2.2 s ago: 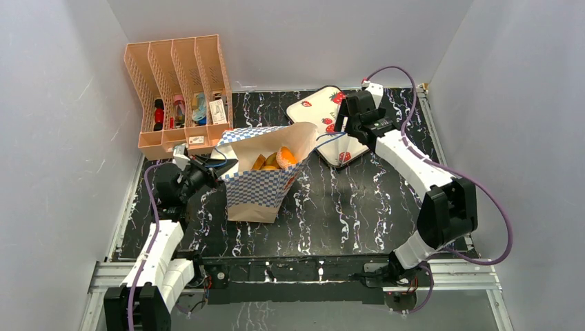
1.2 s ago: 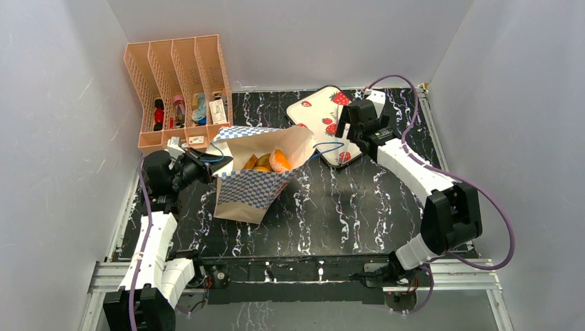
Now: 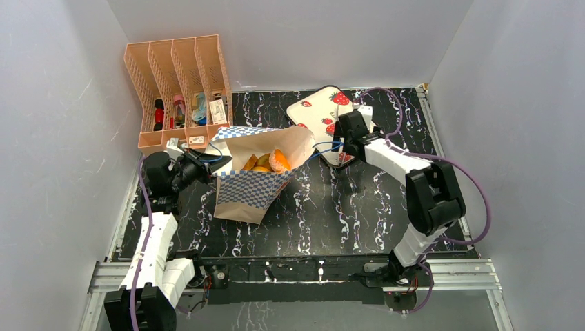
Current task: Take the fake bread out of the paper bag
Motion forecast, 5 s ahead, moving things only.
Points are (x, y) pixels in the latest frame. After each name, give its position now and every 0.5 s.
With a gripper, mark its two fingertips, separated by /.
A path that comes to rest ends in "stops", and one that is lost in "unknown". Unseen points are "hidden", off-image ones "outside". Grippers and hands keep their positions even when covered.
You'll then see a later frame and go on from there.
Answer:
checkered paper bag: (258, 171) (258, 170) (257, 169) (253, 165) (247, 155) (253, 164) (260, 180) (266, 173) stops
metal tongs: (344, 144) hidden hidden hidden (347, 126) (338, 150) (335, 172) (333, 185) (322, 207) (309, 206) (302, 200)
orange and pink bread roll: (280, 162) (279, 161) (278, 160) (275, 160) (264, 153) (268, 168) (275, 190) (277, 179) stops
golden bagel: (261, 171) (261, 170) (261, 170) (257, 168) (245, 154) (253, 159) (266, 172) (270, 160) (270, 157) (269, 159) (269, 162)
yellow-brown bread slice: (265, 162) (265, 162) (264, 162) (261, 159) (249, 145) (252, 150) (259, 165) hidden hidden hidden hidden
orange-crusted bread wedge: (250, 165) (251, 164) (251, 163) (246, 161) (242, 163) hidden hidden (267, 180) stops
robot's left gripper: (230, 157)/(230, 157) (230, 158)/(230, 158) (230, 159)/(230, 159) (223, 150)/(223, 150) (216, 144)/(216, 144) (240, 149)/(240, 149) (251, 157)/(251, 157) (266, 156)/(266, 156) stops
robot's right gripper: (340, 146)/(365, 149) (334, 141)/(358, 144) (341, 143)/(346, 144) (343, 134)/(348, 134) (352, 128)/(358, 129) (338, 149)/(344, 149) (333, 179)/(339, 178) (339, 191)/(344, 189) (332, 212)/(337, 211) (315, 218)/(321, 217) (306, 211)/(314, 210)

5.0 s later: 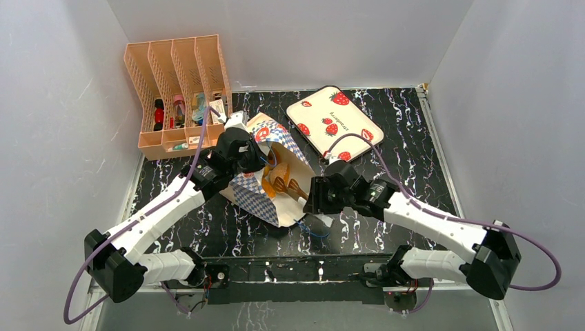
checkered paper bag: (267, 170) (262, 168) (258, 167) (259, 174) (257, 171) (255, 167) (254, 170) (252, 173) (251, 177) stops
metal tongs: (303, 200) (294, 197) (289, 189) (295, 190) (304, 186) (316, 179) (316, 156) (313, 128) stops
orange and pink bread roll: (279, 176) (282, 172) (279, 168) (281, 175) (286, 167) (294, 154) (302, 131) (308, 105) stops
golden bagel: (269, 162) (270, 164) (266, 163) (264, 165) (258, 163) (251, 161) (250, 164) (249, 167) stops
yellow-brown bread slice: hidden hidden hidden (258, 174) (255, 171) (250, 168) hidden hidden hidden (246, 178) (247, 176)
orange-crusted bread wedge: (269, 184) (269, 183) (266, 183) (261, 188) (257, 182) (251, 177) (251, 182) (251, 190) (250, 195) stops
robot's left gripper: (266, 157)/(266, 157) (265, 160)/(265, 160) (257, 160)/(257, 160) (254, 159)/(254, 159) (246, 158)/(246, 158) (243, 160)/(243, 160) (242, 166)/(242, 166) (245, 171)/(245, 171) stops
robot's right gripper: (304, 210)/(313, 210) (295, 208)/(303, 208) (289, 199)/(295, 200) (298, 198)/(304, 199) (309, 201)/(315, 201) (322, 186)/(328, 186) (314, 160)/(321, 161) (309, 126)/(315, 128) (306, 124)/(311, 126) (309, 130)/(316, 133) (313, 128)/(322, 132)

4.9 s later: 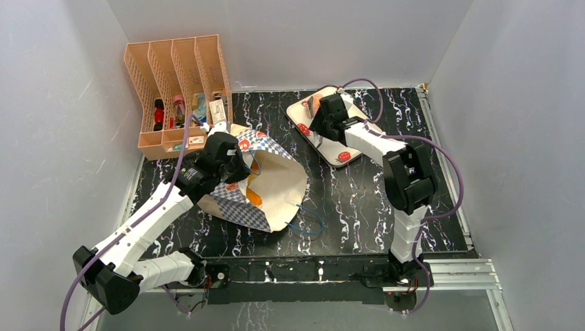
checkered paper bag: (251, 180) (251, 180) (251, 179) (251, 178) (250, 177) (250, 177) (250, 177) (249, 177) (251, 172) (257, 160) (259, 158)
metal tongs: (314, 123) (309, 133) (309, 133) (311, 134) (314, 134) (314, 138) (314, 141) (315, 141) (322, 142) (326, 149) (312, 163)
robot's left gripper: (248, 170)/(248, 170) (247, 168)/(247, 168) (246, 169)/(246, 169) (244, 168)/(244, 168) (243, 168)/(243, 168) (243, 167)/(243, 167) (244, 167)/(244, 167) (241, 166)/(241, 166) (242, 162)/(242, 162) (251, 154)/(251, 154) (259, 147)/(259, 147)
robot's right gripper: (312, 127)/(321, 131) (313, 126)/(323, 131) (305, 138)/(320, 140) (305, 140)/(316, 140) (310, 145)/(317, 145) (309, 142)/(317, 142) (308, 148)/(317, 149) (309, 150)/(318, 151) (316, 151)/(323, 152) (325, 148)/(332, 149) (320, 167)/(326, 167)

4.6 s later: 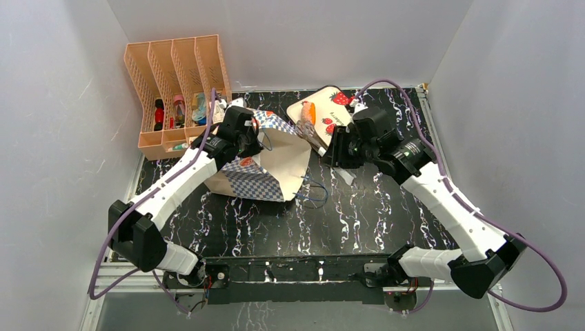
checkered paper bag: (259, 157) (259, 159) (258, 161) (257, 168) (256, 168) (254, 168) (253, 166) (254, 165) (252, 164) (247, 164) (244, 164)
metal tongs: (325, 154) (308, 166) (291, 177) (284, 183) (279, 184) (278, 182) (281, 181) (294, 184) (310, 189) (321, 188) (327, 185)
golden bagel: hidden hidden (260, 151) (261, 157) (257, 158) (254, 158) (255, 160) (266, 162) (281, 163) (290, 163) (293, 164)
yellow-brown bread slice: hidden hidden hidden (255, 167) (254, 167) hidden hidden (254, 159) (252, 159) (246, 161) (243, 163)
orange-crusted bread wedge: hidden hidden (262, 174) (255, 183) (256, 183) (256, 182) (253, 180) (251, 181) (248, 181) (244, 182) (242, 183)
robot's left gripper: (258, 147)/(258, 147) (260, 145)/(260, 145) (255, 149)/(255, 149) (252, 156)/(252, 156) (252, 156)/(252, 156) (250, 156)/(250, 156) (247, 155)/(247, 155) (247, 158)/(247, 158) (241, 158)/(241, 158) (232, 163)/(232, 163) (233, 164)/(233, 164)
robot's right gripper: (322, 160)/(329, 161) (308, 184)/(314, 183) (287, 187)/(296, 186) (281, 192)/(290, 191) (277, 191)/(282, 190) (279, 193)/(282, 192) (286, 190)/(290, 189) (301, 195)/(305, 194) (318, 201)/(322, 200) (326, 193)/(331, 193) (330, 192)/(335, 192)

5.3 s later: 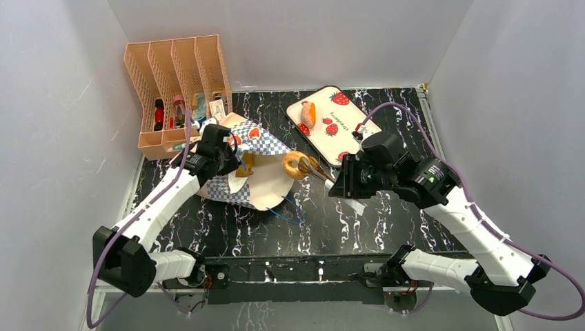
checkered paper bag: (241, 165) (240, 167) (238, 171) (238, 178) stops
metal tongs: (330, 185) (334, 179) (335, 154) (333, 126) (330, 117) (330, 120) (333, 123) (338, 127) (345, 133) (319, 180) (302, 216)
golden bagel: (296, 165) (300, 154) (309, 127) (321, 101) (325, 100) (324, 101) (326, 104) stops
yellow-brown bread slice: (244, 165) (242, 170) (239, 171) stops
orange-crusted bread wedge: hidden (238, 182) (236, 187) (233, 195) (230, 200) stops
robot's left gripper: (234, 164)/(234, 164) (237, 169)/(237, 169) (231, 171)/(231, 171) (229, 178)/(229, 178) (229, 181)/(229, 181) (229, 181)/(229, 181) (230, 182)/(230, 182) (230, 180)/(230, 180) stops
robot's right gripper: (331, 193)/(336, 193) (335, 187)/(340, 187) (320, 157)/(326, 158) (326, 124)/(331, 126) (325, 123)/(329, 125) (329, 124)/(333, 128) (331, 127)/(337, 131) (336, 122)/(342, 126) (343, 124)/(348, 128) (322, 174)/(328, 174) (308, 224)/(312, 223)

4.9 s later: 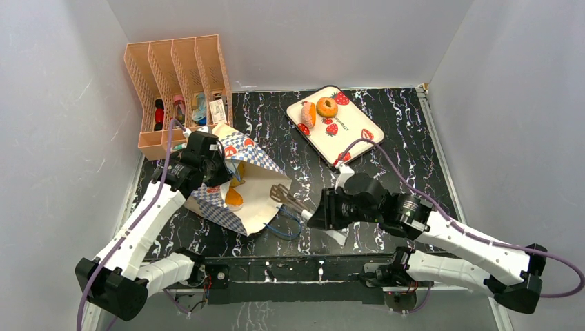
metal tongs: (307, 215) (288, 220) (279, 212) (273, 207) (269, 204) (266, 202) (257, 201) (257, 201) (261, 202) (267, 201) (278, 203)
robot's right gripper: (308, 223)/(313, 222) (288, 230)/(292, 229) (278, 219)/(283, 218) (271, 214)/(277, 213) (268, 211)/(274, 211) (262, 212)/(268, 212) (253, 209)/(258, 208) (256, 209)/(260, 209) (259, 208)/(263, 207) (269, 209)/(273, 208) (286, 213)/(290, 212)

